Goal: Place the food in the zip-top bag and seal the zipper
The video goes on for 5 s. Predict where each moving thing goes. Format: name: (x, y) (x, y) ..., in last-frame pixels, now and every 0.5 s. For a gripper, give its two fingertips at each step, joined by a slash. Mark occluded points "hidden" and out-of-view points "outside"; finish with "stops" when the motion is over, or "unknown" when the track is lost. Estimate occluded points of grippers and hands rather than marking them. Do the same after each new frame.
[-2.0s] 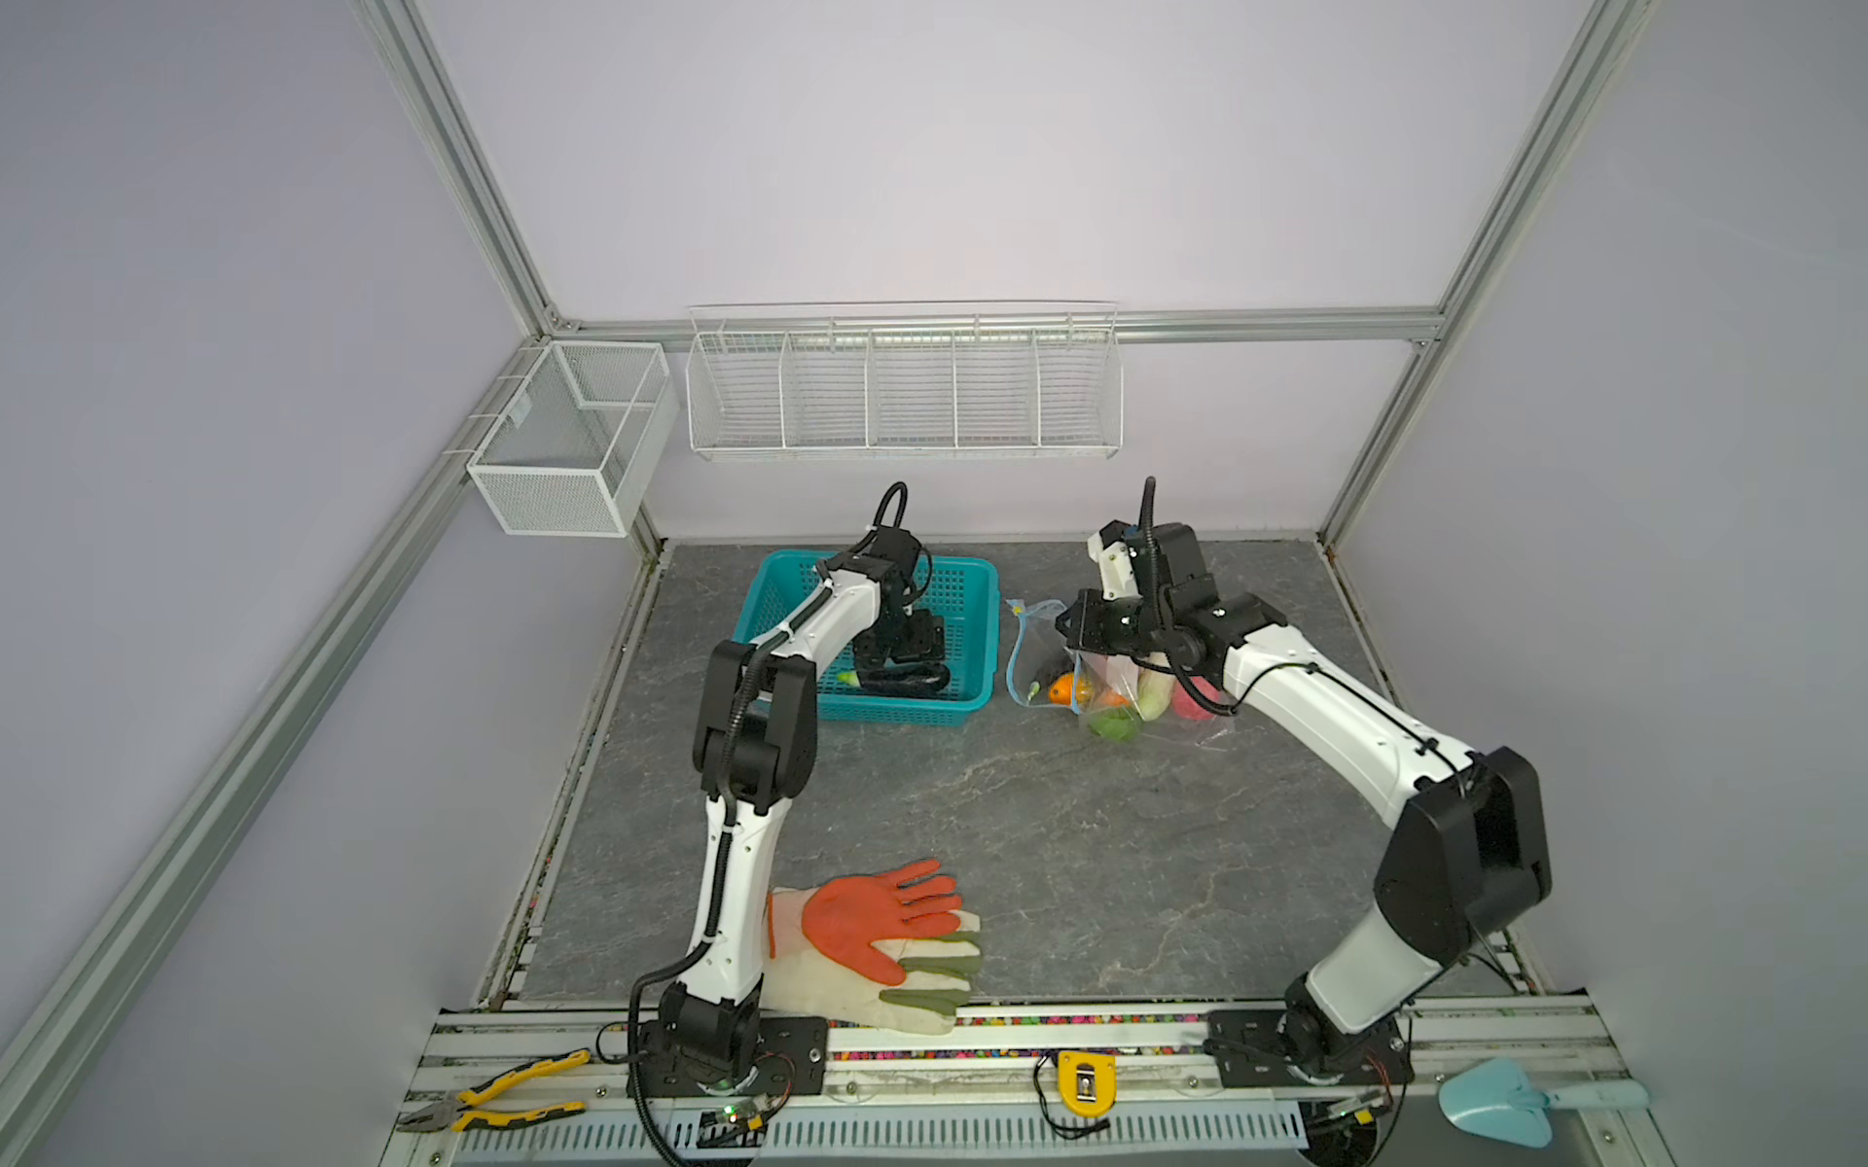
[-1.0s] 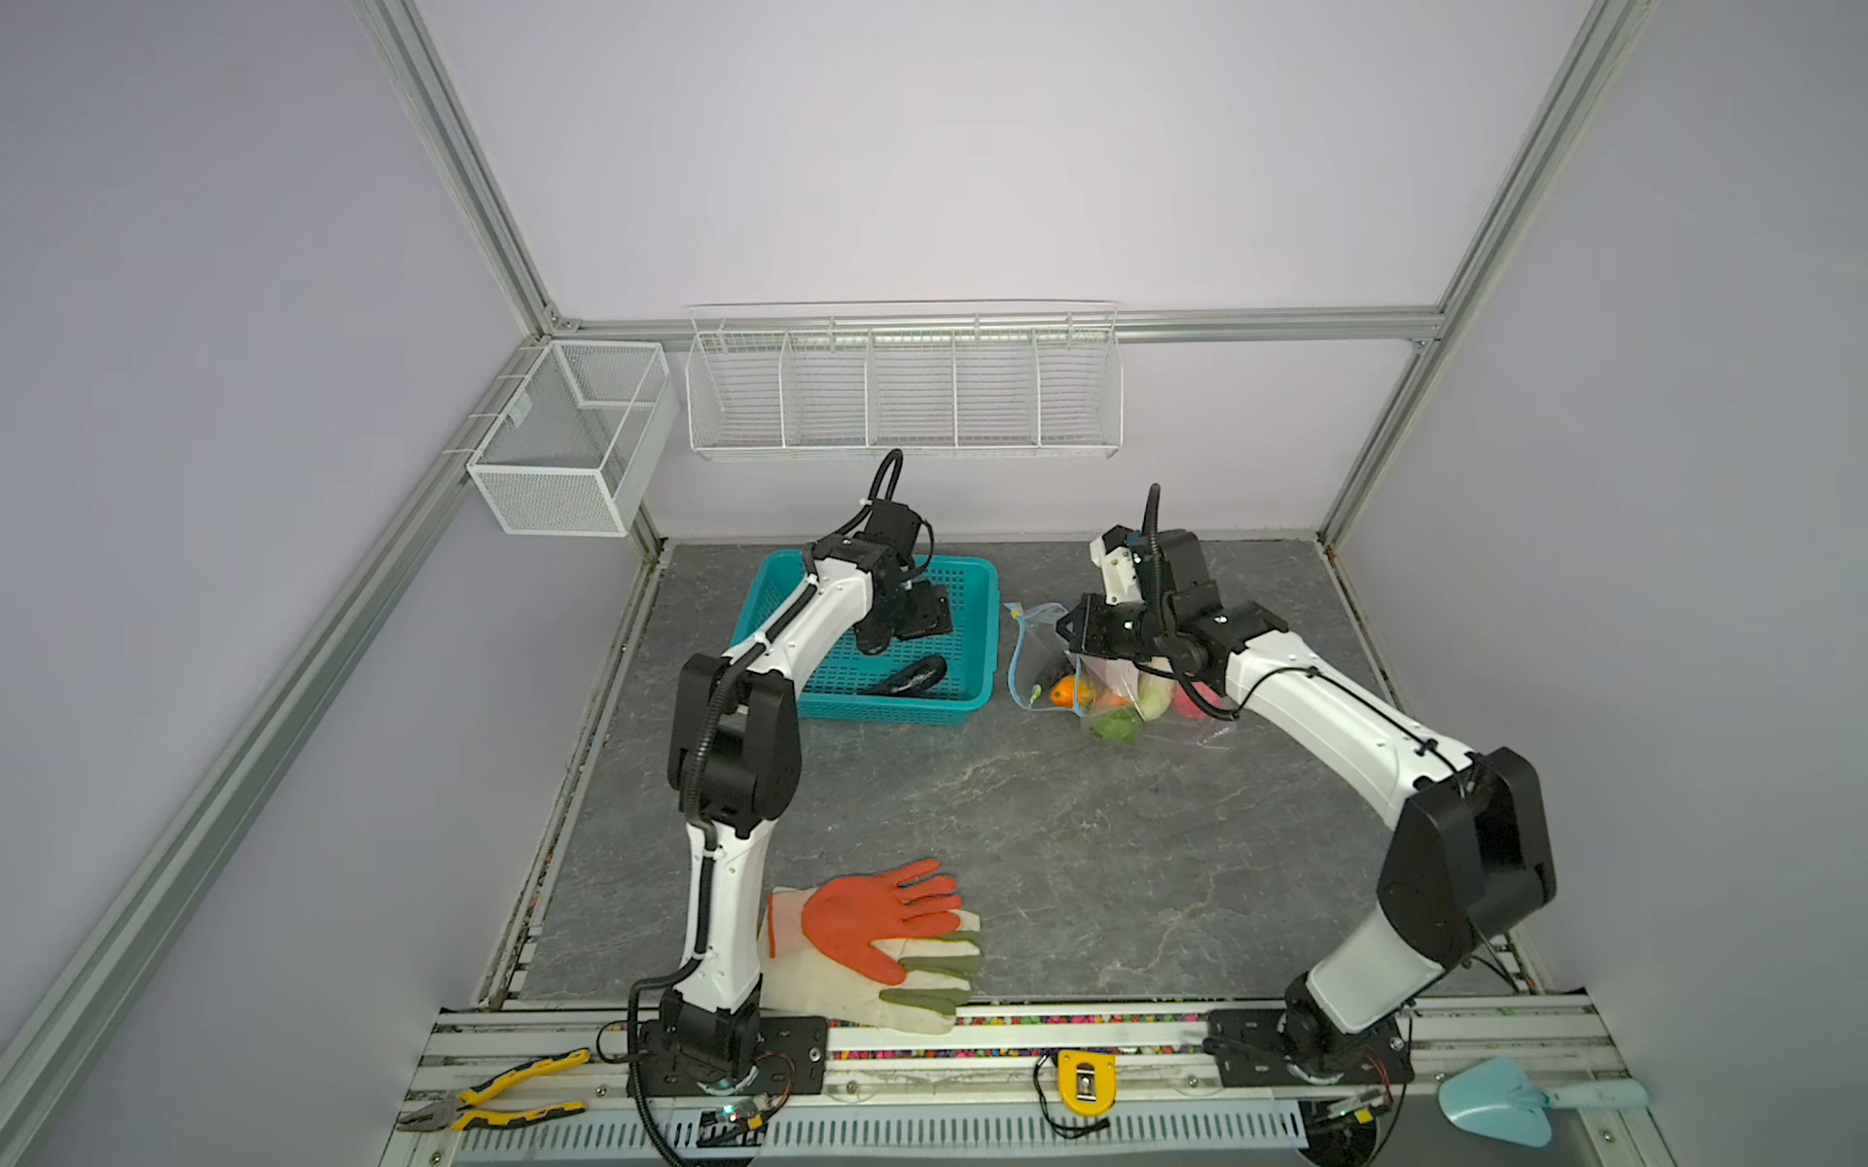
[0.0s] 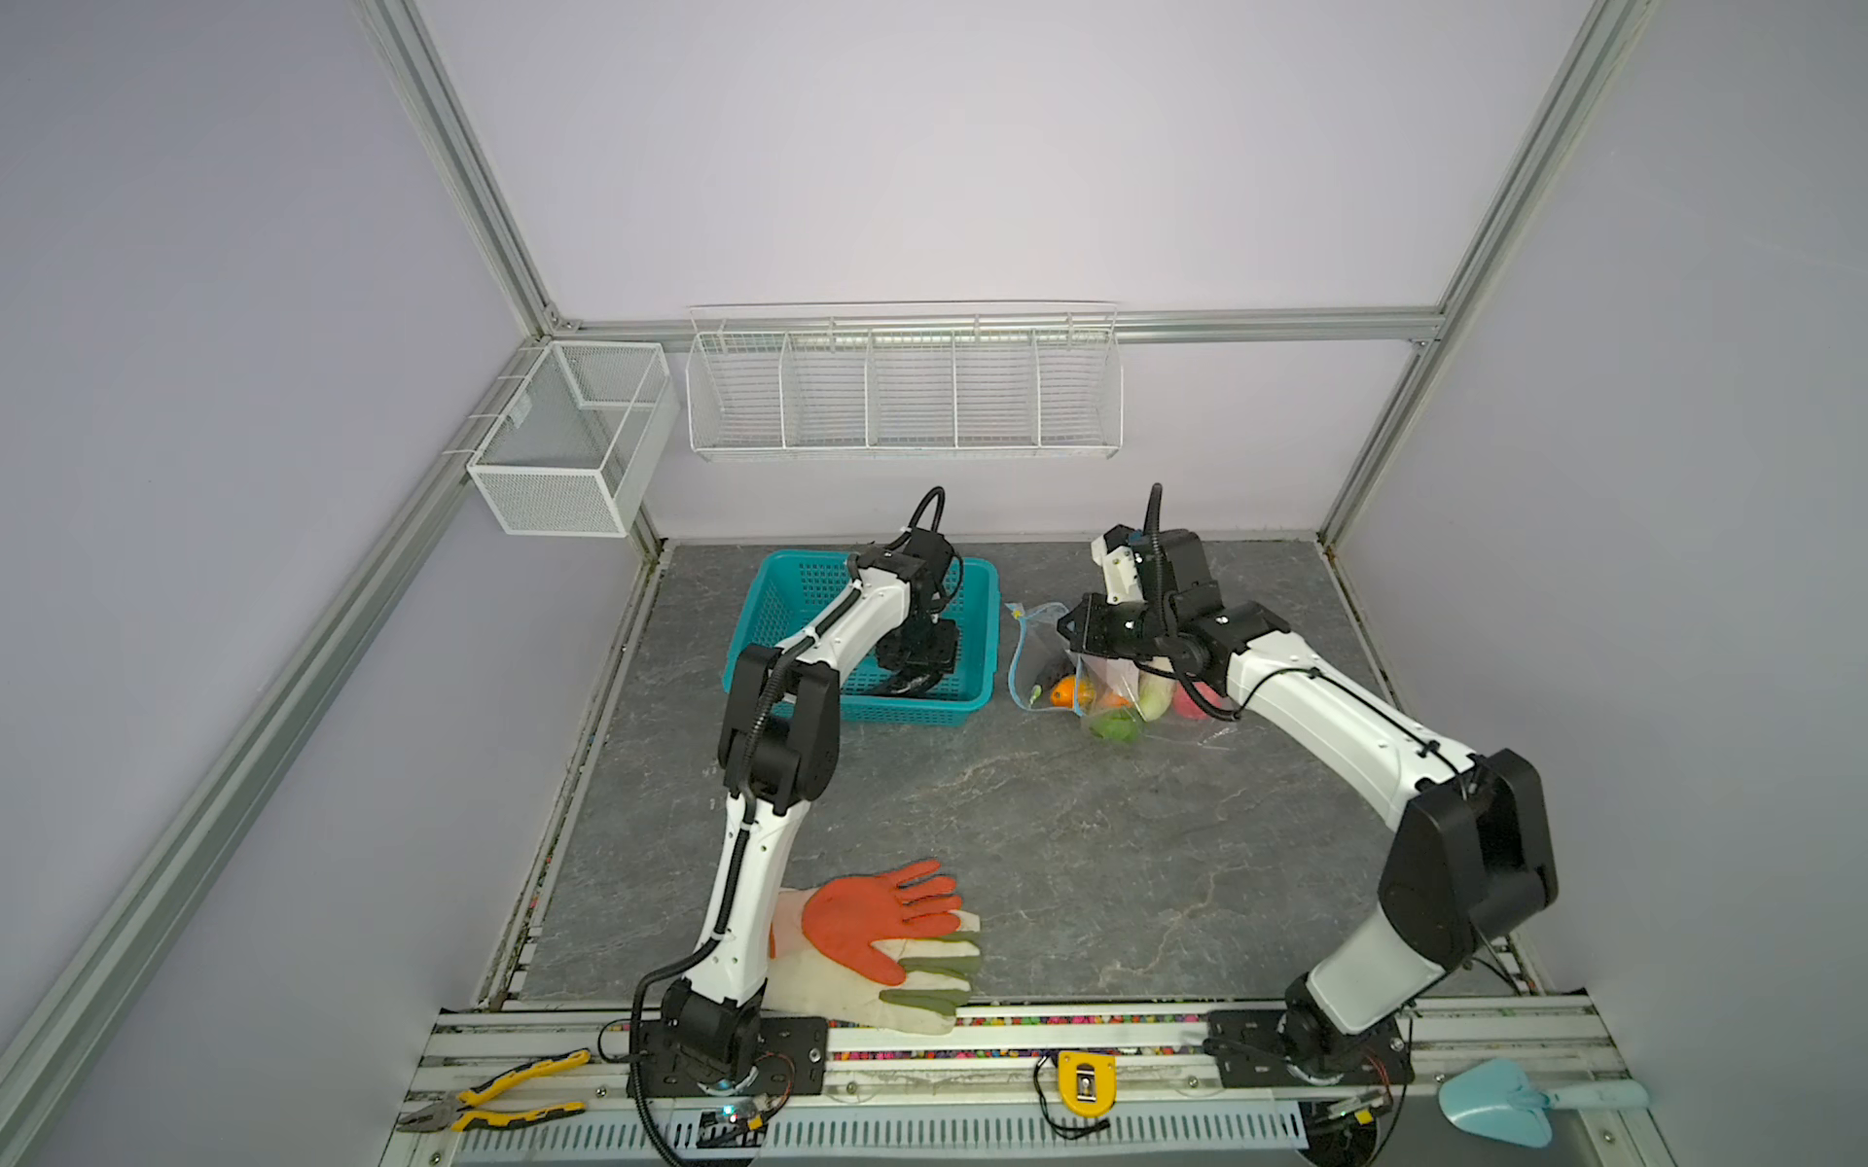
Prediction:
dark purple eggplant: (902, 683) (887, 685) (878, 686) (877, 686) (870, 691) (853, 657) (882, 613) (967, 585) (1013, 594) (1039, 612) (1054, 633)
left gripper: (916, 674)/(946, 668) (909, 665)/(940, 661) (902, 664)/(933, 661) (895, 676)/(923, 673) (884, 683)/(908, 677) (867, 632)/(888, 631) (876, 579)/(901, 577) (942, 557)/(961, 545) (981, 564)/(997, 548) (1007, 586)/(1020, 568) (1027, 621)/(1039, 604)

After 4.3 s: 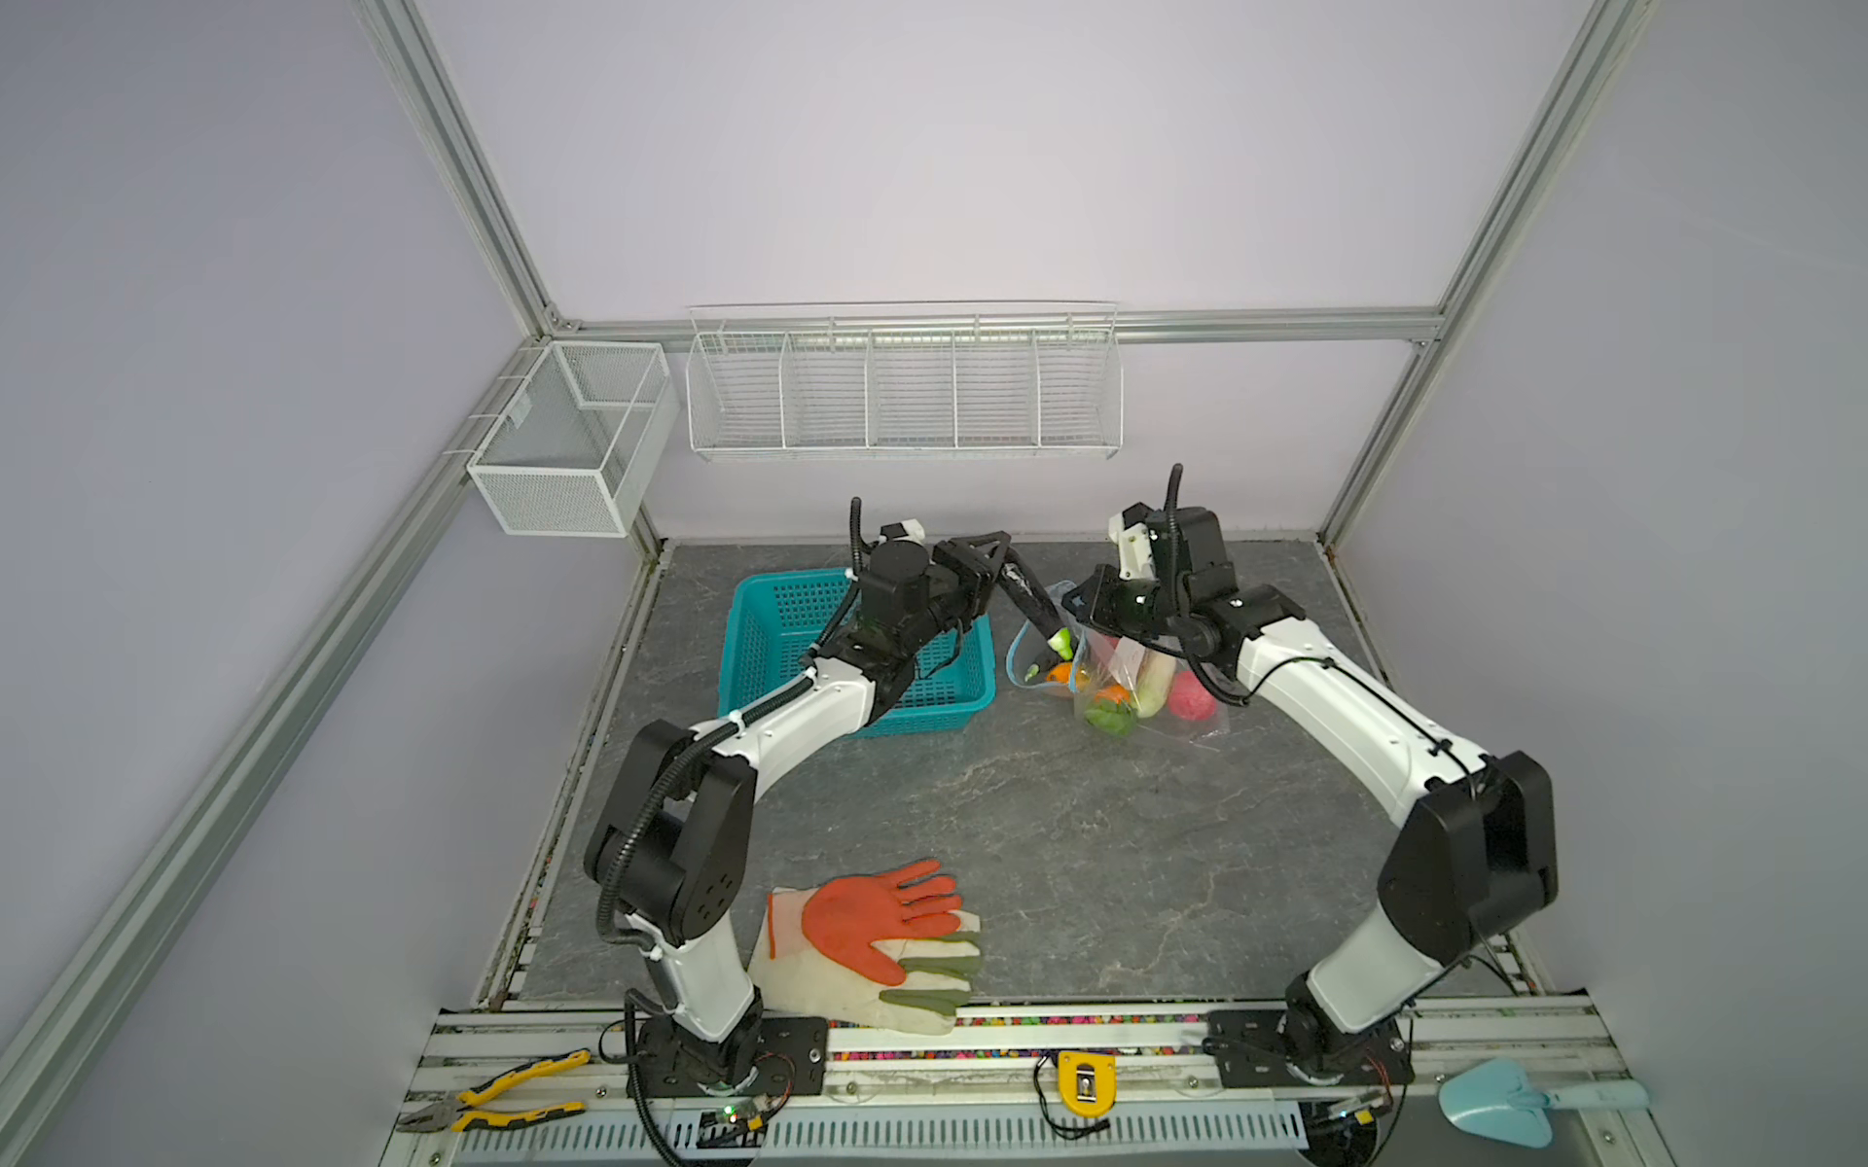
dark purple eggplant: (1033, 604) (1048, 625) (1063, 644) (1079, 661) (1086, 671) (1080, 678) (1082, 684) (1095, 700) (1080, 712) (1062, 721) (1061, 719)
clear zip-top bag with blue zipper: (1112, 665) (1114, 661) (1118, 661) (1122, 664) (1124, 667) (1122, 670) (1123, 676) (1105, 689) (1077, 697) (1054, 703) (1054, 702)
teal plastic basket: (858, 645) (858, 645) (858, 643) (858, 640) (858, 639) (858, 629) (863, 603) stops
left gripper: (998, 572)/(1013, 554) (1019, 607)/(1032, 590) (1009, 655)/(1019, 634) (978, 710)/(985, 683) (949, 732)/(953, 703) (929, 713)/(928, 684) (933, 673)/(930, 646) (920, 689)/(936, 648) (934, 699)/(954, 661) (953, 701)/(973, 670) (962, 680)/(979, 656)

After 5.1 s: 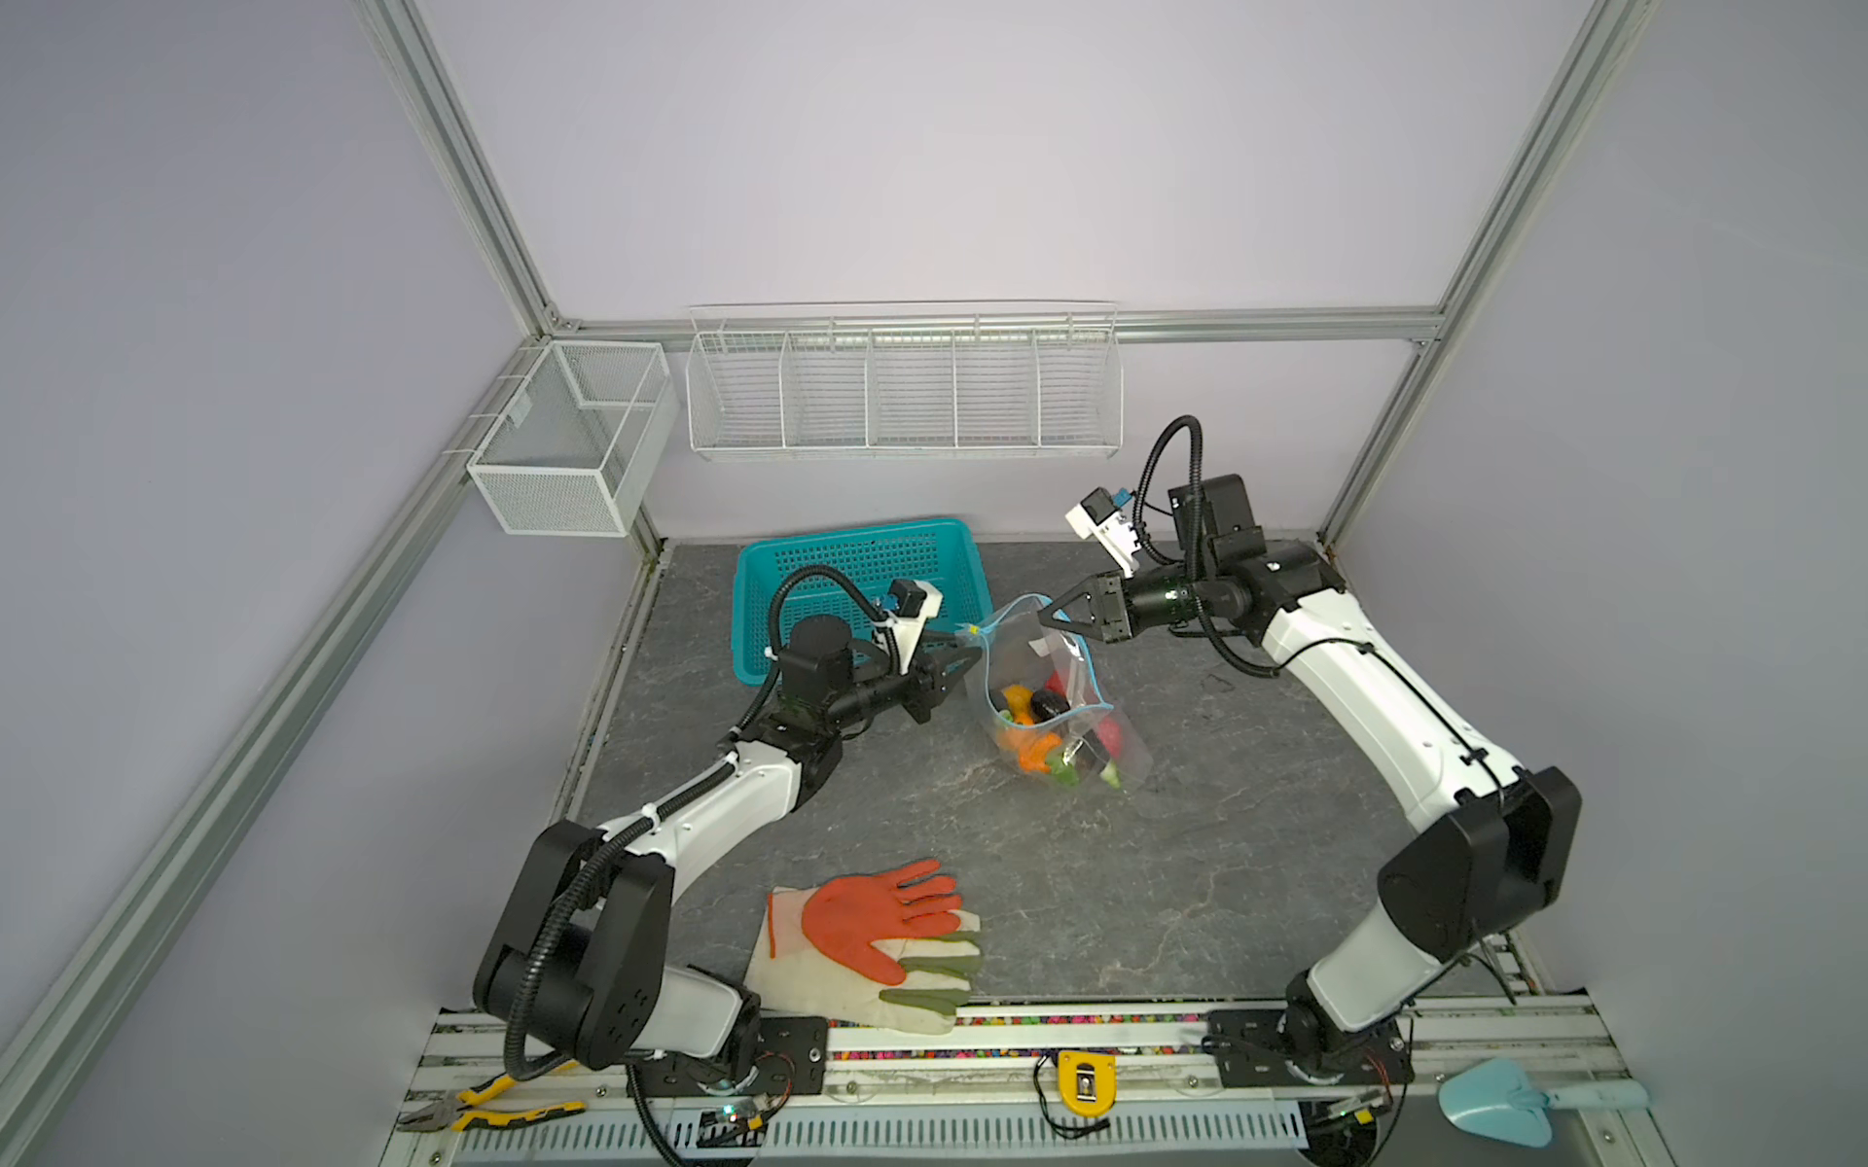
dark purple eggplant: (1060, 718) (1045, 706) (998, 689) stops
clear zip-top bag with blue zipper: (1054, 700) (1045, 691) (1004, 674) (1003, 675) (1001, 677) (999, 677) stops
left gripper: (966, 668)/(981, 648) (963, 654)/(972, 645) (931, 642)/(937, 633) (927, 649)/(933, 640) (922, 656)/(928, 648) (925, 659)/(930, 648) (923, 687)/(933, 664) (887, 696)/(901, 672) (891, 676)/(875, 645) (899, 656)/(873, 633) (884, 639)/(887, 627)
right gripper: (1039, 613)/(1042, 621) (1036, 613)/(1039, 621) (1097, 598)/(1077, 630) (1112, 607)/(1095, 643) (1127, 616)/(1112, 656) (1110, 614)/(1090, 646) (1089, 620)/(1085, 633) (1084, 610)/(1084, 619) stops

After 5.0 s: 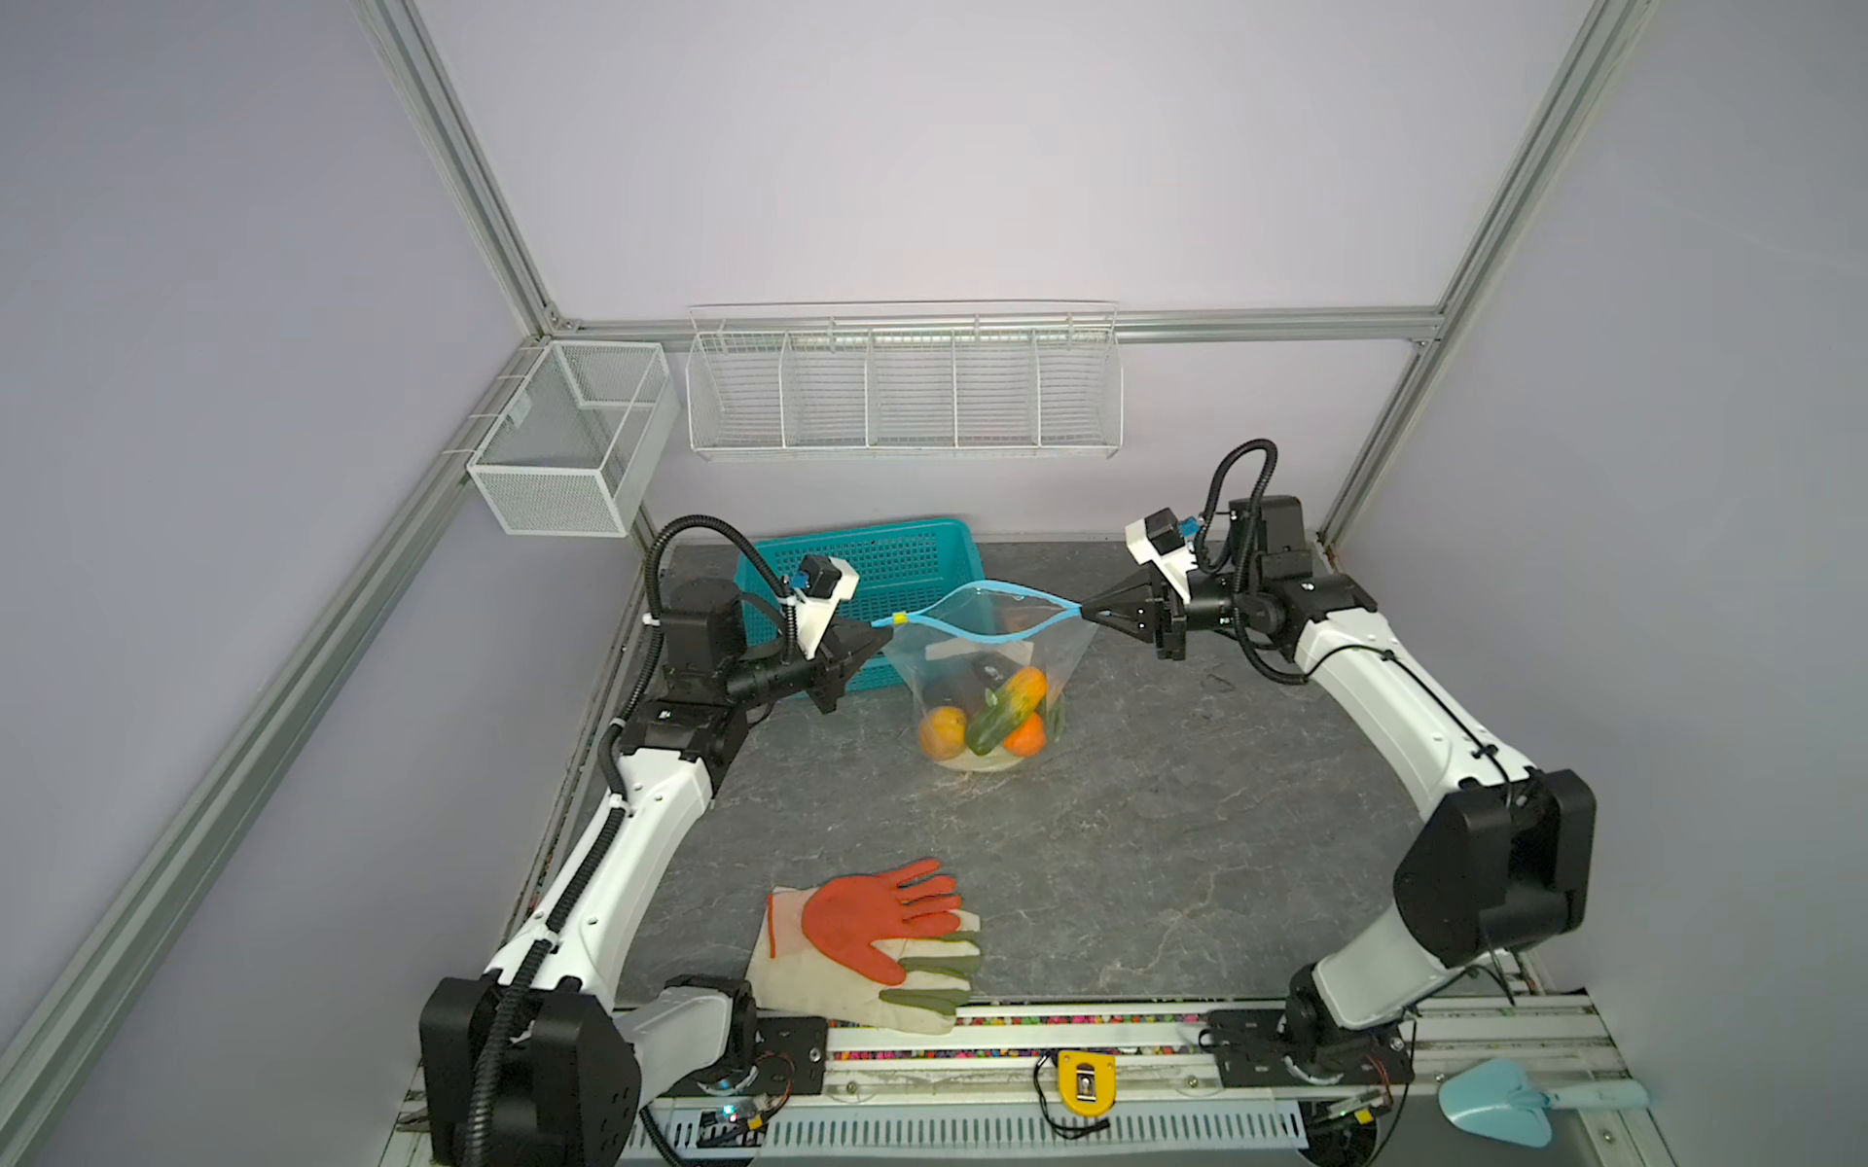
dark purple eggplant: (989, 683) (975, 700) (978, 744) stops
clear zip-top bag with blue zipper: (986, 671) (981, 697) (984, 721) stops
right gripper: (1080, 607)/(1083, 616) (1089, 607)/(1089, 616) (1086, 598)/(1077, 642) (981, 632)/(965, 659) (923, 639)/(910, 665) (907, 637)/(900, 658) stops

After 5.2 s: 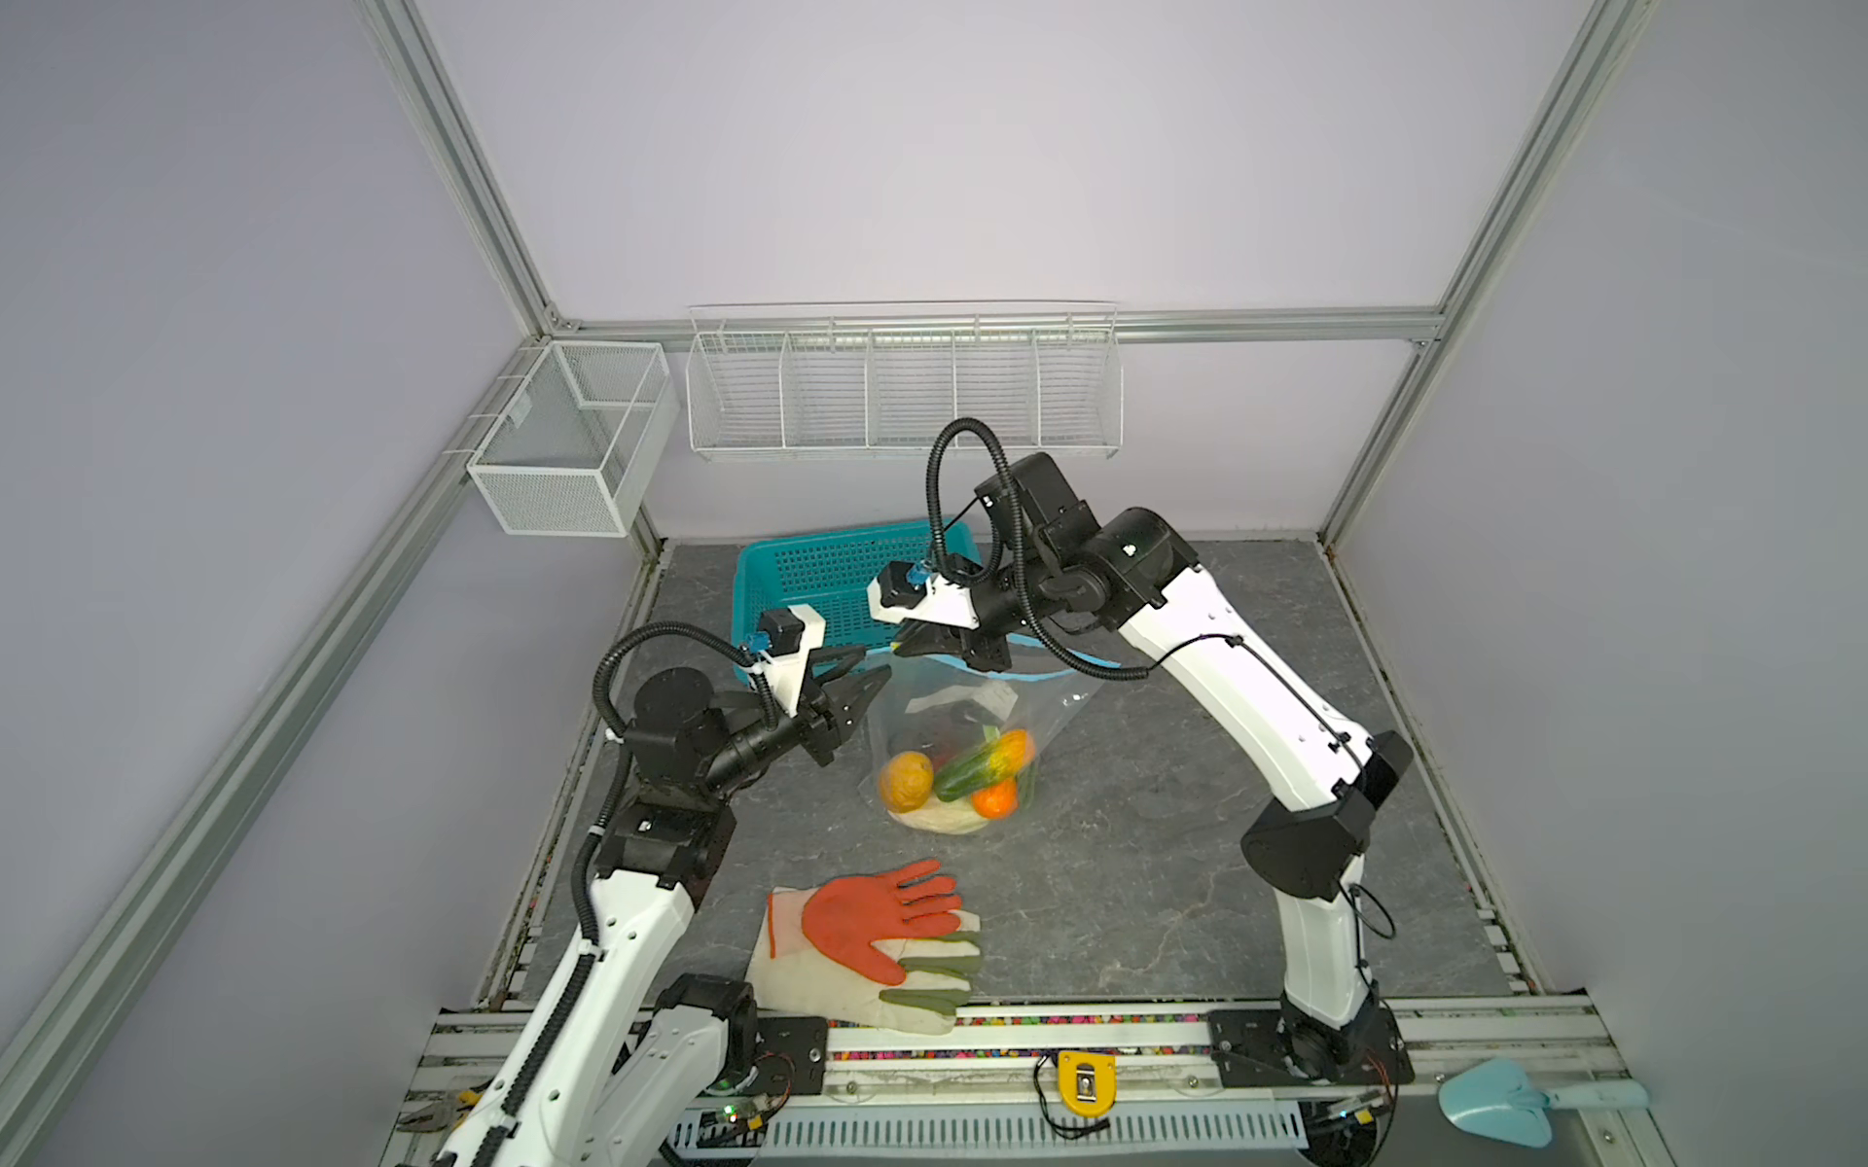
dark purple eggplant: (963, 744) (963, 744) (965, 742) (960, 737) (944, 726) (932, 718) (928, 712) (930, 712) (953, 719) (1019, 739) hidden
clear zip-top bag with blue zipper: (972, 724) (972, 724) (970, 724) (961, 719) (938, 707) (920, 702) (914, 700) (914, 700) (940, 701) (1021, 705) (1086, 703)
left gripper: (890, 671)/(867, 651) (886, 660)/(867, 644) (878, 653)/(870, 640) (861, 645)/(862, 633) (828, 631)/(831, 620) (805, 627)/(808, 619) (797, 627)/(800, 619) (797, 627)/(800, 619) (829, 619)/(833, 610) (926, 593)/(931, 584) (927, 625)/(933, 594)
right gripper: (896, 642)/(893, 654) (896, 642)/(893, 654) (896, 640)/(893, 652) (901, 636)/(899, 647) (918, 628)/(918, 638) (944, 624)/(944, 635) (973, 621)/(973, 633) (1002, 621)/(1005, 633) (1046, 624)/(1049, 636) (1144, 634)/(1147, 645) (1203, 623)/(1201, 646)

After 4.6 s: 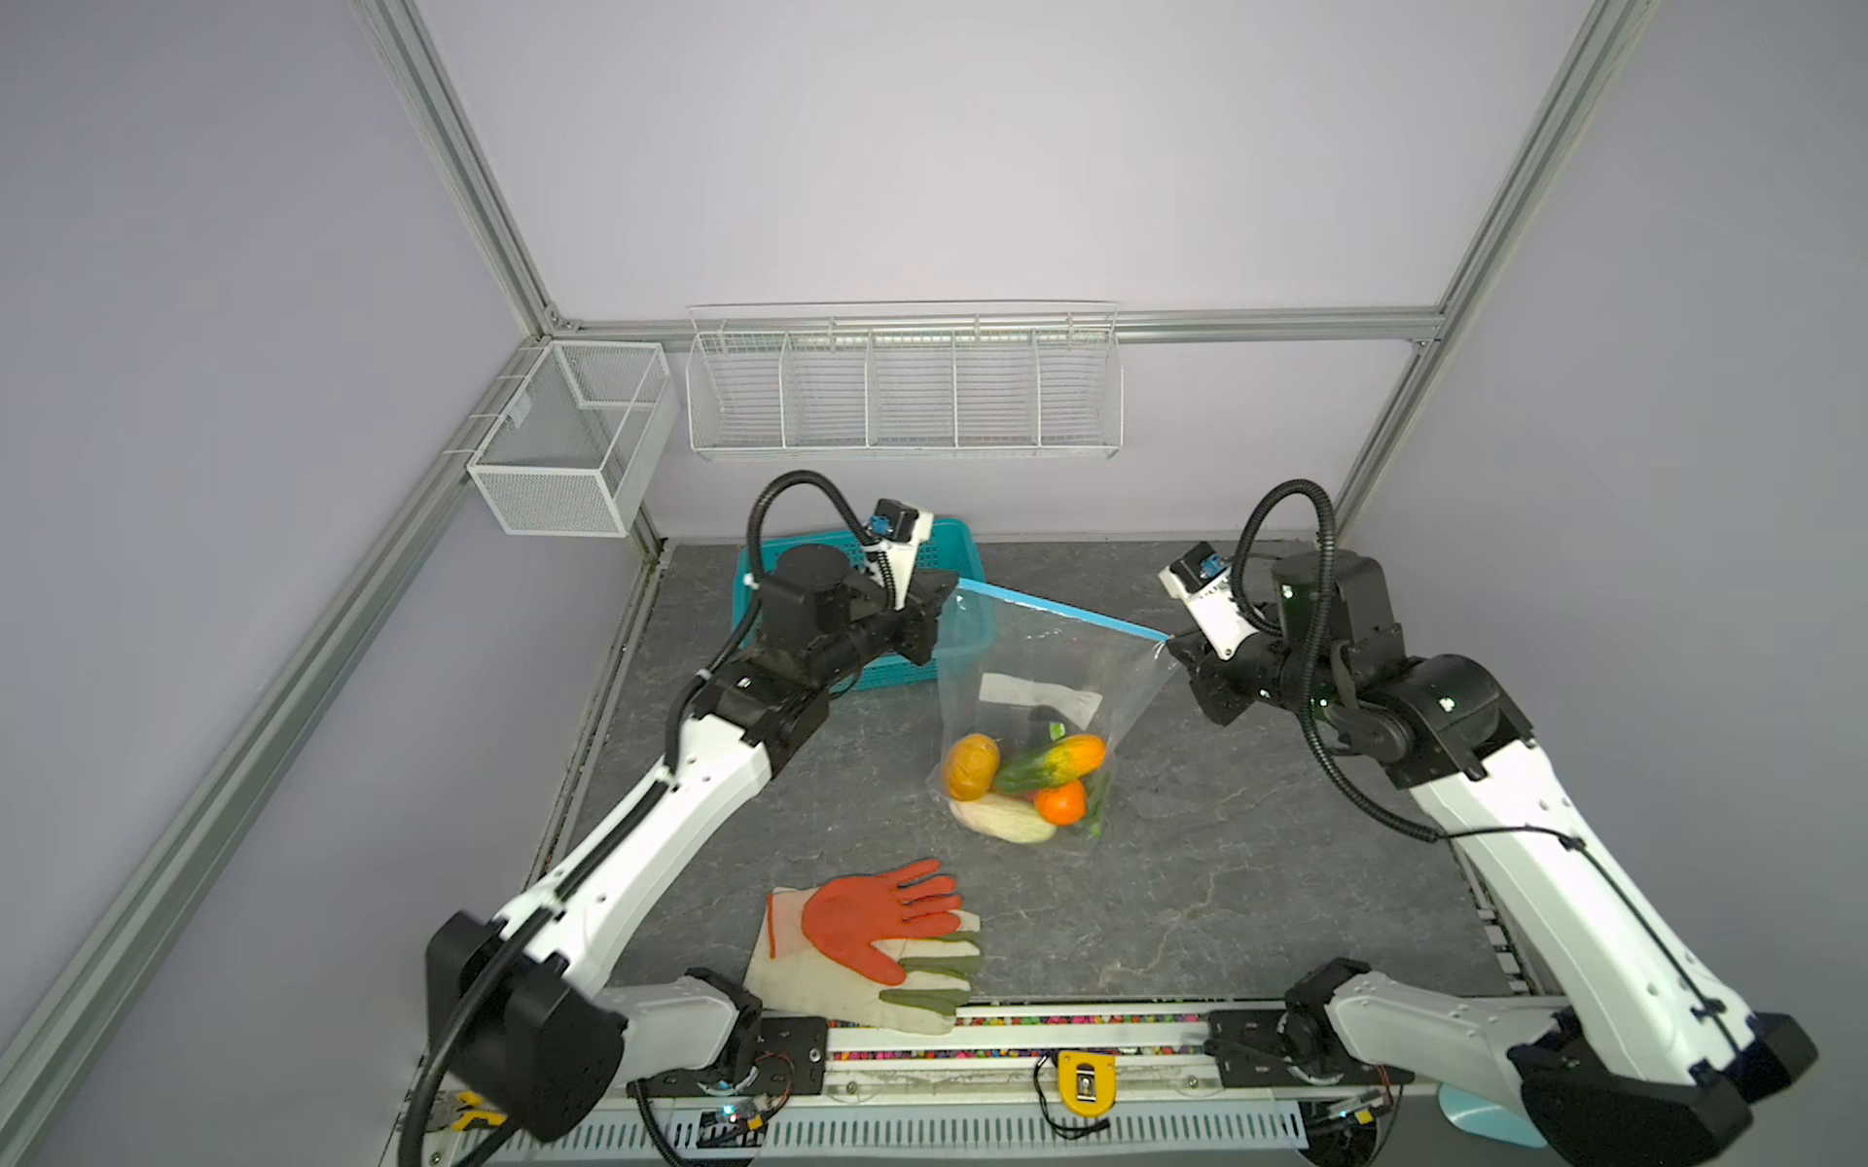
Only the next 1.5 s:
clear zip-top bag with blue zipper: (1042, 706) (1102, 702) (1138, 700) (1138, 700)
left gripper: (952, 586)/(957, 578) (919, 639)/(925, 600) (872, 687)/(877, 633) (806, 728)/(807, 685)
right gripper: (1170, 636)/(1173, 648) (1214, 618)/(1212, 646) (1236, 630)/(1231, 666) (1225, 686)/(1223, 720)

